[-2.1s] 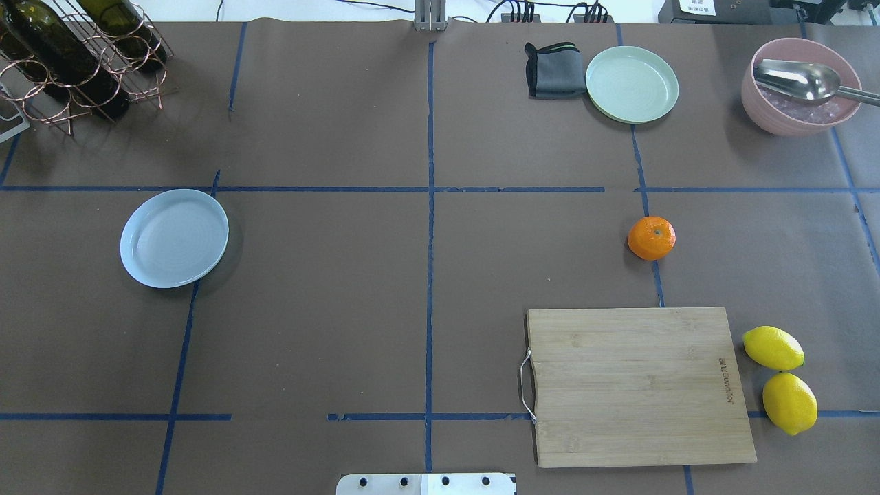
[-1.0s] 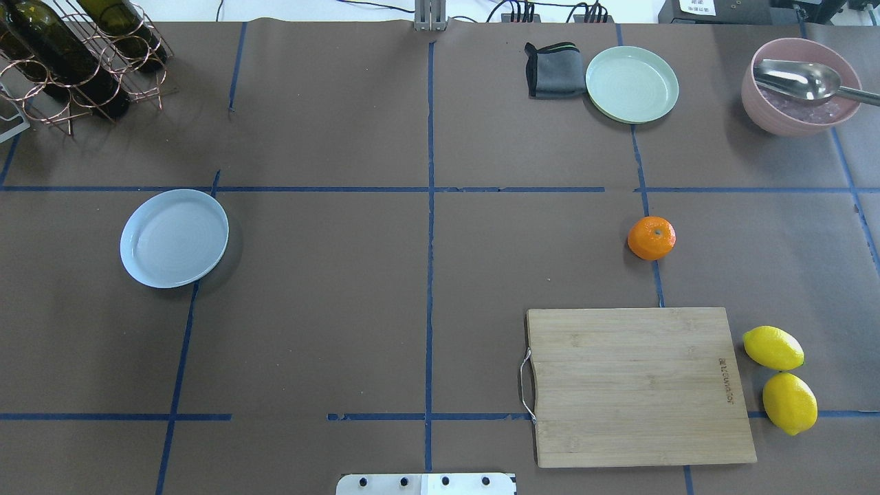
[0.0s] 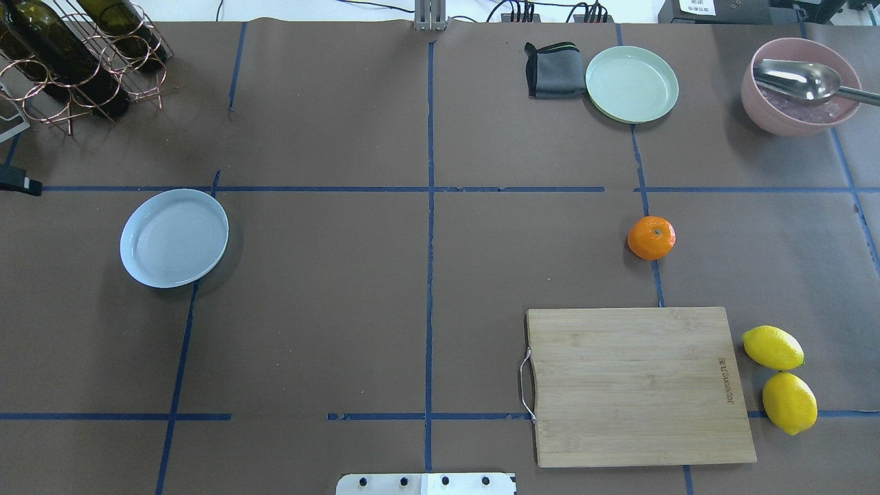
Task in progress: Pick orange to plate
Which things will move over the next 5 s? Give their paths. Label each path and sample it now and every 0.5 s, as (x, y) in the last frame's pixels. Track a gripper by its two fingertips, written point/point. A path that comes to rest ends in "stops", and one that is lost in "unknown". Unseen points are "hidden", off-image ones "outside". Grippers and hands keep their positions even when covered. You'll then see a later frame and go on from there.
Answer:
light blue plate: (175, 238) (175, 238) (175, 238) (175, 238) (175, 238) (173, 239) (180, 226) (260, 191) (360, 172) (422, 207) (429, 223)
robot's left gripper: outside/(43, 194) (60, 239)/(105, 239) (79, 241)/(125, 241) (92, 238)/(135, 239) (104, 240)/(143, 242) (122, 241)/(135, 242) (132, 227)/(134, 227) (175, 154)/(177, 154) (310, 185)/(312, 185) (379, 224)/(380, 223) (369, 232)/(377, 229)
robot's right gripper: outside outside outside outside outside outside outside outside outside (832, 143)/outside (806, 147)/(857, 154)

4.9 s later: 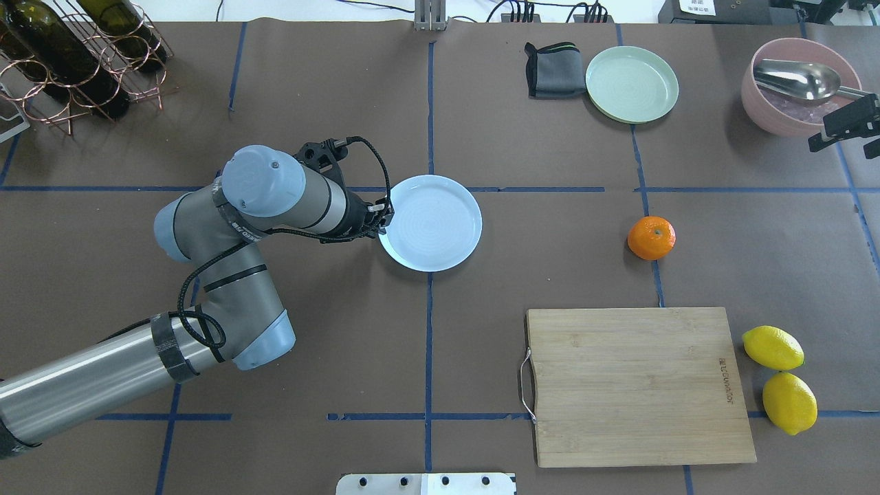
robot's left gripper: (373, 232)/(377, 230) (339, 213)/(375, 200) (288, 187)/(338, 176) (222, 162)/(276, 159) (213, 160)/(267, 157) (211, 162)/(265, 159) (211, 162)/(265, 159) (211, 162)/(265, 159) (212, 163)/(266, 160) (212, 163)/(266, 160) (195, 154)/(249, 155)
robot's right gripper: (811, 147)/(863, 153) (770, 158)/(822, 164) (680, 193)/(731, 195) (633, 229)/(683, 225) (627, 235)/(676, 230) (626, 234)/(674, 229) (625, 234)/(673, 229) (628, 228)/(676, 224) (630, 232)/(678, 227) (629, 239)/(671, 235) (617, 227)/(656, 224)

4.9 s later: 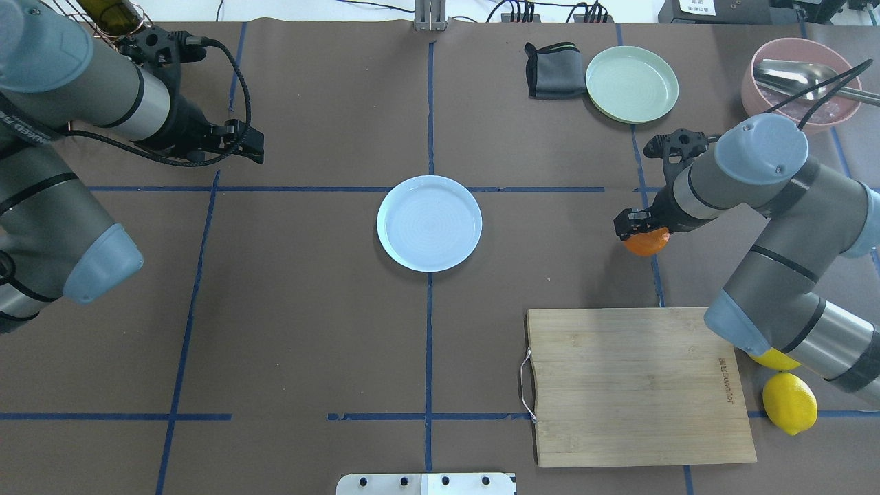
orange: (645, 234) (605, 213) (496, 216) (443, 221) (436, 223) stops
robot's left gripper: (203, 158)/(257, 158) (108, 119)/(164, 135) outside/(39, 132) outside outside outside outside outside stops
robot's right gripper: (622, 232)/(661, 229) (561, 204)/(604, 202) (471, 216)/(514, 215) (419, 218)/(459, 216) (413, 221)/(460, 217) (412, 189)/(463, 187) (530, 167)/(586, 158) (689, 148)/(744, 135) (850, 153)/outside outside outside

